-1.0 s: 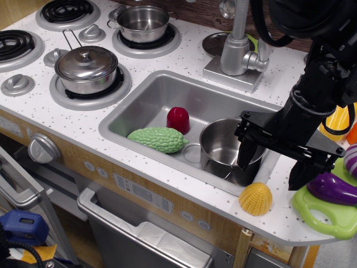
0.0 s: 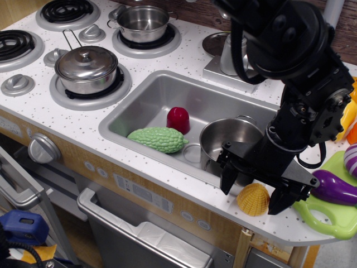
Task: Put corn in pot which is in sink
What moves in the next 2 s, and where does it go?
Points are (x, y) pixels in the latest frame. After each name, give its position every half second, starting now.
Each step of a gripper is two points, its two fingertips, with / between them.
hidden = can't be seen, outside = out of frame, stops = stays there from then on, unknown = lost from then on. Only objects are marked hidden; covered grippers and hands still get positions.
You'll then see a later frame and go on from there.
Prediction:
yellow toy corn: (253, 200) (250, 200) (248, 186) (229, 153) (225, 133)
black robot gripper: (225, 194)/(271, 213) (236, 195)/(267, 207) (237, 181)/(265, 192) (218, 146)/(244, 157) (215, 127)/(236, 137)

